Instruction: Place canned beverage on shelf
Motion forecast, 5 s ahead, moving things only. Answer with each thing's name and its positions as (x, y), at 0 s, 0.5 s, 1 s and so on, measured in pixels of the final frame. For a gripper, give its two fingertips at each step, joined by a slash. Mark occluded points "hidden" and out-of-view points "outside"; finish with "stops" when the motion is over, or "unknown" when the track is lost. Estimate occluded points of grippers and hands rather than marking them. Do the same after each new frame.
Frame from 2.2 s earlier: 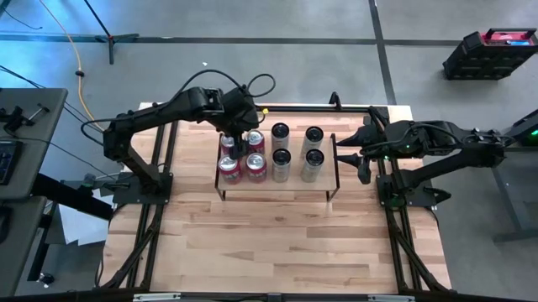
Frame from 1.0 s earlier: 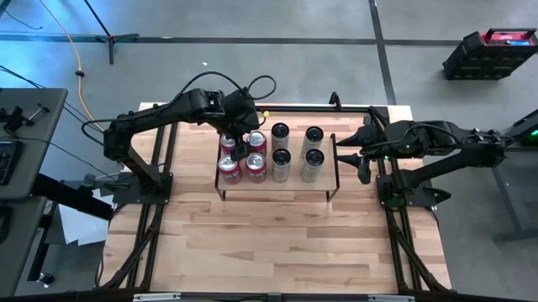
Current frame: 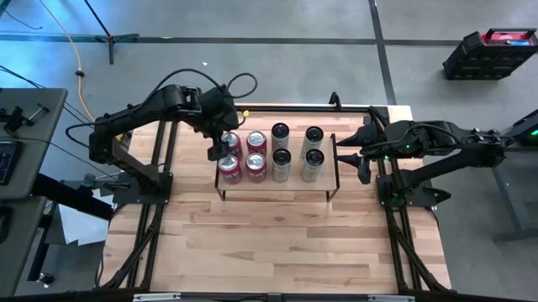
robot's left gripper: (230, 131)/(232, 149) (229, 132)/(231, 151) (227, 131)/(230, 150) (226, 134)/(228, 154) (226, 132)/(229, 151) (249, 128)/(253, 147) (258, 124)/(262, 143) (254, 127)/(257, 146) (255, 134)/(257, 153) (257, 130)/(259, 149) (276, 131)/(274, 152)

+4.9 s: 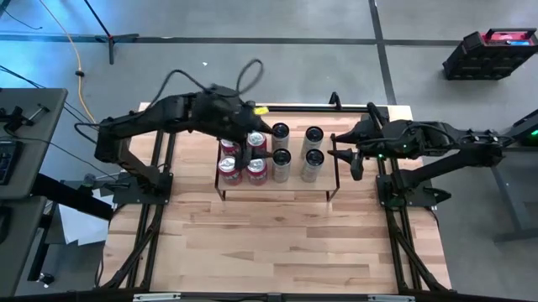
robot's left gripper: (273, 134)/(273, 155) (265, 116)/(266, 137) (264, 125)/(266, 143) (259, 113)/(262, 129) (249, 110)/(252, 129) (237, 105)/(247, 120) (225, 123)/(232, 141) (199, 132)/(201, 150) (190, 139)/(191, 156) (199, 149)/(200, 166) (206, 159)/(205, 177)
robot's right gripper: (329, 151)/(332, 141) (331, 134)/(334, 123) (330, 135)/(333, 124) (333, 135)/(337, 117) (372, 131)/(372, 122) (368, 139)/(368, 138) (355, 157)/(355, 157) (347, 163)/(347, 162) (344, 167)/(344, 166) (338, 171)/(337, 170) (336, 173)/(336, 172)

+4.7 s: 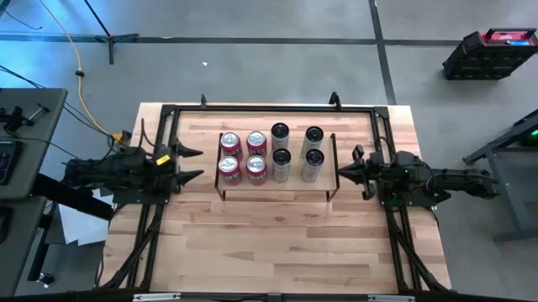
robot's left gripper: (204, 154)/(204, 171) (209, 169)/(206, 186) (214, 172)/(211, 189) stops

